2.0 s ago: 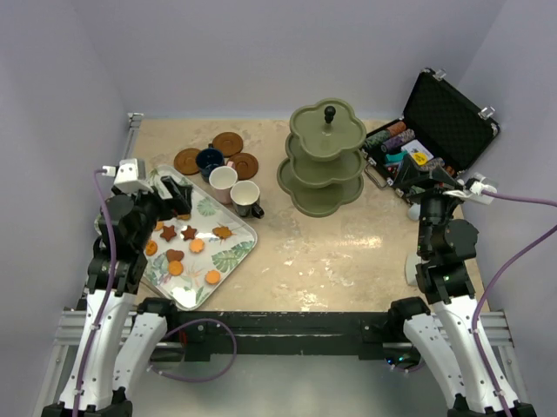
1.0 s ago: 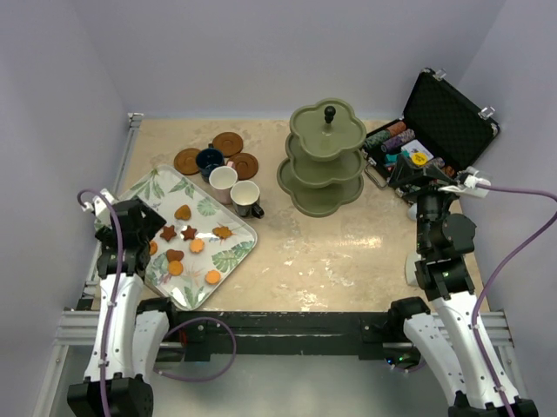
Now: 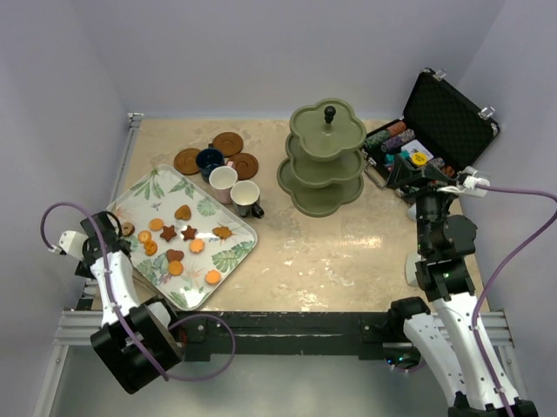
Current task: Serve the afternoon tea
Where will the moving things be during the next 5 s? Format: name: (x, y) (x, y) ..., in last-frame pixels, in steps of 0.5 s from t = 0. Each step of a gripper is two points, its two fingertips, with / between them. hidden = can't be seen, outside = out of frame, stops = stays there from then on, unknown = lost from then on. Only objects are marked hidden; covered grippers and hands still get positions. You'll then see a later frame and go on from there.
metal serving tongs: (148, 285) (148, 285) (148, 285) (150, 285) (153, 277) (165, 268) (179, 254) (180, 247) (180, 246) (179, 240) (177, 221)
robot's left gripper: (109, 277)/(117, 255) (113, 272)/(117, 258) (115, 271)/(115, 269) (113, 268)/(113, 268) (118, 250)/(118, 250) (126, 232)/(126, 232) (152, 215)/(152, 215) (164, 210)/(164, 210) (164, 210)/(164, 210) (163, 208)/(163, 208) (149, 176)/(179, 162)
robot's right gripper: (396, 154)/(427, 162) (393, 154)/(423, 161) (393, 154)/(423, 161) (394, 154)/(424, 161) (393, 154)/(423, 161) (356, 144)/(383, 142) (217, 210)/(243, 193) (182, 253)/(206, 234) (186, 253)/(203, 240) (193, 242)/(196, 239) (196, 225)/(196, 225)

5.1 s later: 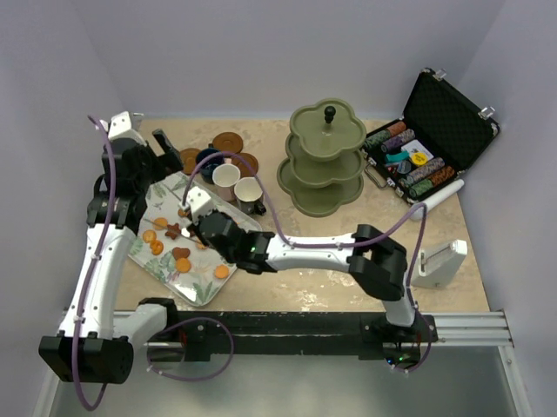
metal serving tongs: (177, 218) (206, 180) (232, 170) (246, 177) (251, 188) (252, 195) (251, 197) (248, 198) (246, 204) (244, 207) (245, 201)
robot's left gripper: (147, 164)/(178, 152) (120, 144)/(162, 145) (156, 158)/(190, 161) (192, 158)/(215, 178) (216, 185)/(223, 206) (223, 211)/(223, 211) (224, 213)/(224, 213) (223, 213)/(223, 213) (225, 224)/(225, 224) (225, 227)/(225, 227) (226, 216)/(226, 216)
robot's right gripper: (197, 216)/(197, 216) (220, 182)/(221, 181) (245, 174)/(245, 174) (270, 176)/(271, 176) (270, 188)/(270, 187) (269, 195)/(269, 194) (262, 211)/(271, 182) (271, 227)/(275, 193) (273, 225)/(279, 190) (268, 234)/(269, 202) (270, 223)/(272, 201)

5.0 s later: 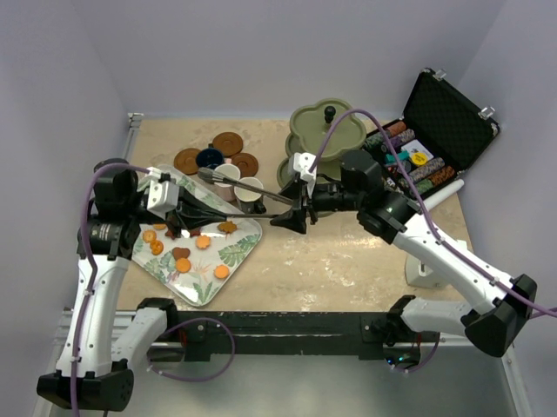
metal serving tongs: (245, 201) (245, 202) (244, 204) (245, 197) (256, 203) (248, 217) (240, 228) (239, 224) (247, 225) (251, 238) (250, 241)
robot's left gripper: (226, 215)/(226, 215) (227, 212)/(227, 212) (228, 205)/(227, 214) (217, 181)/(219, 213) (192, 157)/(200, 187) (190, 145)/(196, 170) (191, 147)/(197, 171) (174, 78)/(185, 125) (123, 32)/(160, 58) (132, 149)/(163, 143) (134, 149)/(166, 146)
robot's right gripper: (270, 223)/(273, 199) (268, 228)/(272, 202) (268, 222)/(270, 210) (270, 215)/(273, 207) (277, 216)/(280, 209) (259, 235)/(263, 228) (251, 243)/(256, 237) (249, 239)/(254, 233) (256, 240)/(261, 234) (261, 256)/(268, 249) (262, 259)/(272, 250)

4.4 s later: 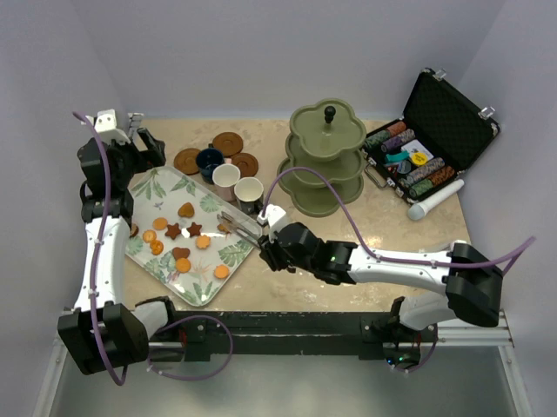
metal serving tongs: (251, 238) (250, 240) (250, 242) (249, 242) (242, 232) (236, 210) (266, 177) (308, 179) (322, 181) stops
leaf-shaped brown cookie: (227, 227) (227, 227) (227, 227) (227, 227) (215, 213) (205, 184) (235, 144) hidden hidden hidden hidden
robot's right gripper: (261, 254)/(268, 248) (262, 259)/(272, 250) (257, 260)/(268, 250) (258, 260)/(269, 251) (259, 259)/(266, 251) (242, 224)/(250, 217) (276, 196)/(286, 192) (314, 194)/(324, 192) (323, 191)/(333, 190) stops

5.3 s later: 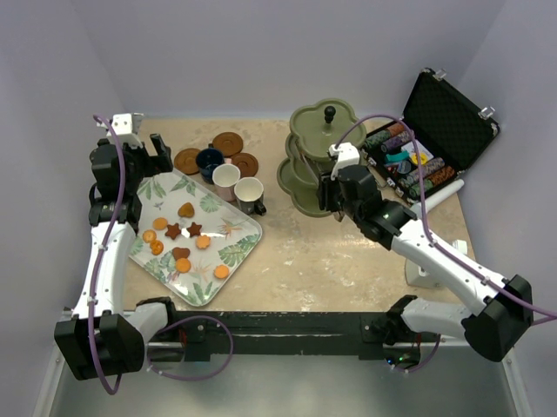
metal serving tongs: (319, 181) (280, 197) (253, 215) (234, 234) (223, 246) (225, 250) (225, 251) (225, 250) (228, 247) (253, 198) (299, 184)
flower-shaped orange cookie: (203, 242) (203, 242) (203, 242) (203, 242) (203, 242) (203, 242) (203, 242) (204, 239) (205, 232) (232, 172) (283, 156)
robot's right gripper: (318, 192)/(329, 189) (292, 209)/(301, 204) (247, 238)/(256, 230) (237, 262)/(247, 252) (238, 268)/(249, 257) (237, 271)/(249, 260) (238, 273)/(249, 261) (240, 272)/(248, 262) (240, 265)/(248, 257) (256, 215)/(266, 209) (304, 199)/(314, 196)

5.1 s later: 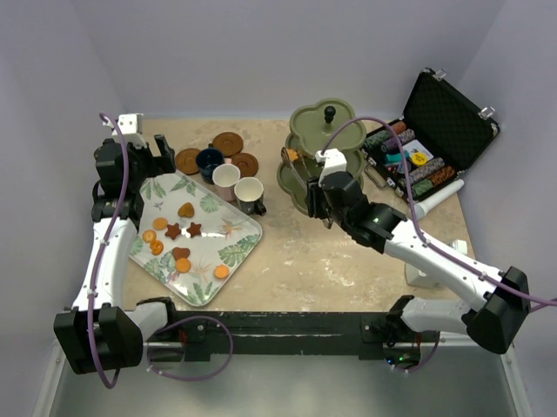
metal serving tongs: (306, 182) (318, 189) (321, 190) (323, 191) (323, 190) (310, 193) (276, 212) (241, 230) (217, 243) (213, 243) (209, 244)
flower-shaped orange cookie: (292, 155) (305, 165) (310, 167) stops
robot's right gripper: (307, 199)/(317, 196) (318, 205)/(329, 203) (322, 207)/(333, 206) (322, 208)/(337, 206) (323, 202)/(339, 201) (316, 200)/(330, 197) (279, 220)/(291, 214) (234, 253)/(246, 243) (223, 266)/(237, 255) (219, 268)/(234, 256) (218, 265)/(231, 255)

